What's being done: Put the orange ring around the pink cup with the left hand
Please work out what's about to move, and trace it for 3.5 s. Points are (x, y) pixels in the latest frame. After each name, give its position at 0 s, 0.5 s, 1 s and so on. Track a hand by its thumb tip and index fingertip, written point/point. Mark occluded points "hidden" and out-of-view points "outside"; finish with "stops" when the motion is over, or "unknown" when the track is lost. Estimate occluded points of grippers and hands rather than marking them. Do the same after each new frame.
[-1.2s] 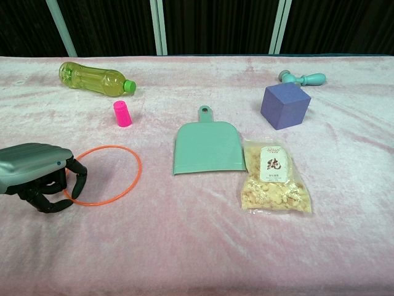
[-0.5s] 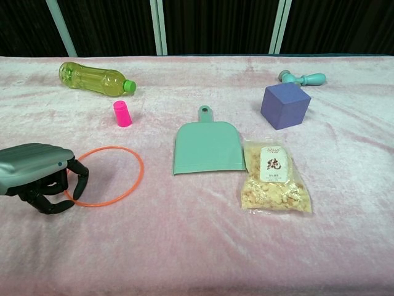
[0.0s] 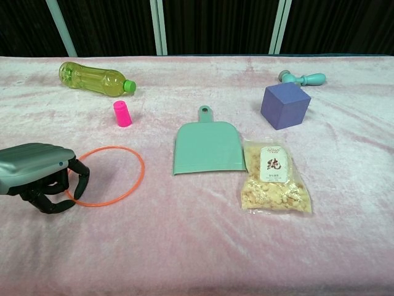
orange ring: (105, 176) (106, 158) (114, 116) (124, 101) (127, 114) (128, 125) stops
left robot hand: (75, 202)/(76, 199) (77, 184)/(78, 180) (87, 142)/(89, 138) (103, 122)/(103, 119) (109, 135)/(116, 123) (103, 137)/(115, 116) (89, 121)/(103, 97) outside

